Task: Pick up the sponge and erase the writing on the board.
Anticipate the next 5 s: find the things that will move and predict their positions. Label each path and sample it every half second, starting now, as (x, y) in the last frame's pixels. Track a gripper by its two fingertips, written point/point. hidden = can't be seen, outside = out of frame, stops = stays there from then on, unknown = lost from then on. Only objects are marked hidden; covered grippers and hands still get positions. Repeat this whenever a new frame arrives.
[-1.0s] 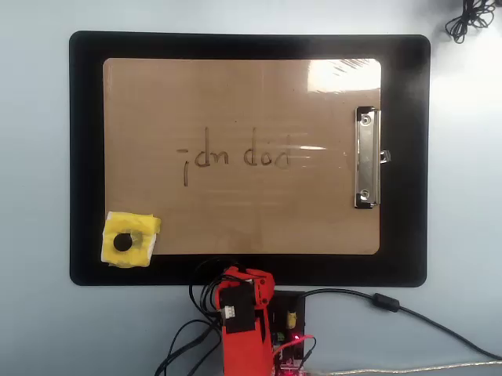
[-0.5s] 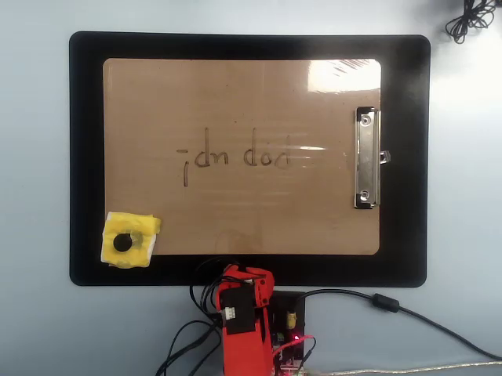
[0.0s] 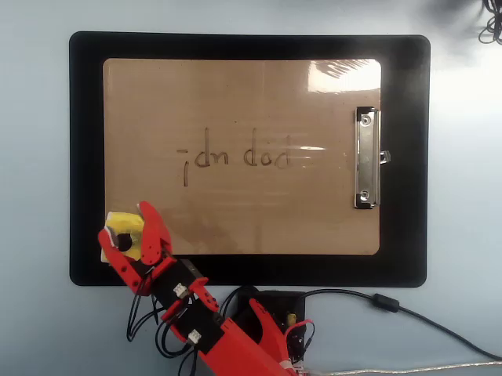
yellow sponge with black knob: (129, 239) (129, 239) (129, 239) (129, 240) (146, 213) (254, 164) (289, 144) (286, 156) (269, 180) (256, 193) (249, 162)
red robot gripper: (105, 230)/(142, 204) (85, 239)/(103, 210) (99, 248)/(114, 220) (111, 252)/(124, 226) (130, 218)/(144, 200) (242, 155)/(263, 153) (287, 126)/(301, 129) (284, 136)/(298, 138) (266, 161)/(280, 163) (251, 173)/(265, 174) (242, 143)/(256, 143)

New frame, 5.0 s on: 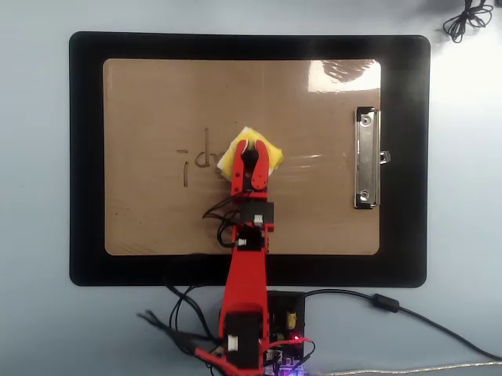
yellow sponge with black knob: (250, 160) (229, 186) (213, 197) (199, 167) (196, 185) (197, 198) (206, 149) (166, 213) (137, 216) stops
red robot gripper: (244, 141)/(258, 141) (219, 168)/(233, 166) (200, 179)/(215, 175) (185, 150)/(201, 146) (183, 170)/(197, 165) (183, 182)/(198, 177) (193, 133)/(208, 129) (148, 199)/(163, 191) (116, 205)/(131, 194) (120, 211)/(150, 191) (200, 217)/(232, 204)

